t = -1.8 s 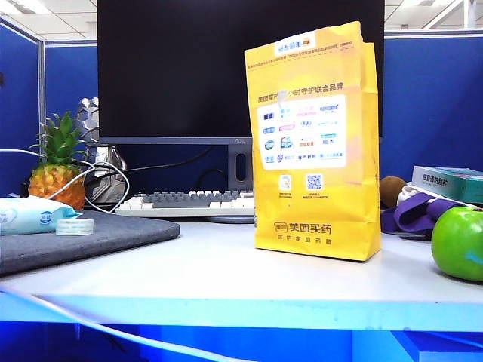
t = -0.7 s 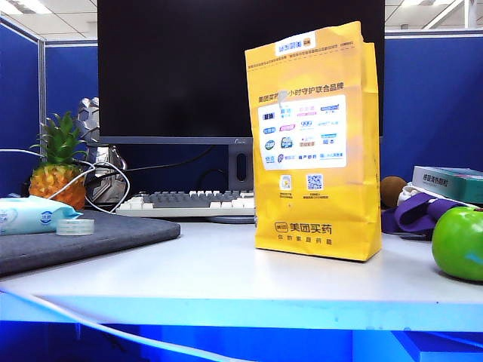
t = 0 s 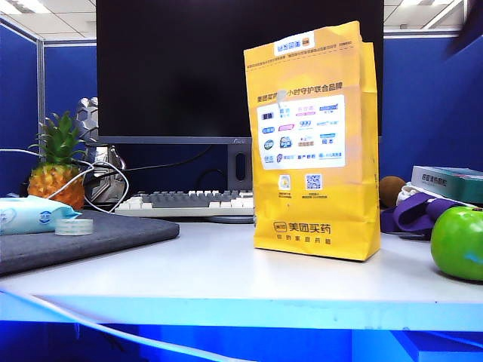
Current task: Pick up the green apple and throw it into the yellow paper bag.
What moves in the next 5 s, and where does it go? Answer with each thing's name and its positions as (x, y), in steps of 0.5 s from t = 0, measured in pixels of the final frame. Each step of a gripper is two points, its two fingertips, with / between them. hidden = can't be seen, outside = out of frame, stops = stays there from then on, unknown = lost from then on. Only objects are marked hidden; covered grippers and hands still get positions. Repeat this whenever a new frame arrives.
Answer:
green apple: (469, 244) (469, 244) (469, 244) (469, 244) (468, 242) (466, 167) hidden (315, 0) (310, 18) hidden hidden
robot's left gripper: outside (117, 54)/(156, 16) (144, 51)/(183, 3) (153, 50)/outside (153, 50)/outside (156, 48)/outside (161, 34)/outside (167, 9)/outside (168, 5)/outside outside outside
robot's right gripper: (452, 50)/outside (445, 127)/outside (446, 187)/outside (461, 234)/outside (472, 239)/outside (472, 182)/outside outside/(458, 2) outside outside outside outside

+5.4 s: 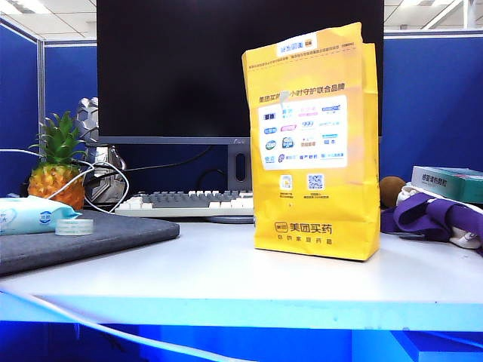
robot's left gripper: outside outside (49, 61)/(98, 61) outside/(62, 89) outside/(49, 74) outside outside outside outside outside outside
robot's right gripper: outside (470, 25)/outside (470, 11)/outside (469, 20)/outside (472, 93)/outside outside outside outside stops

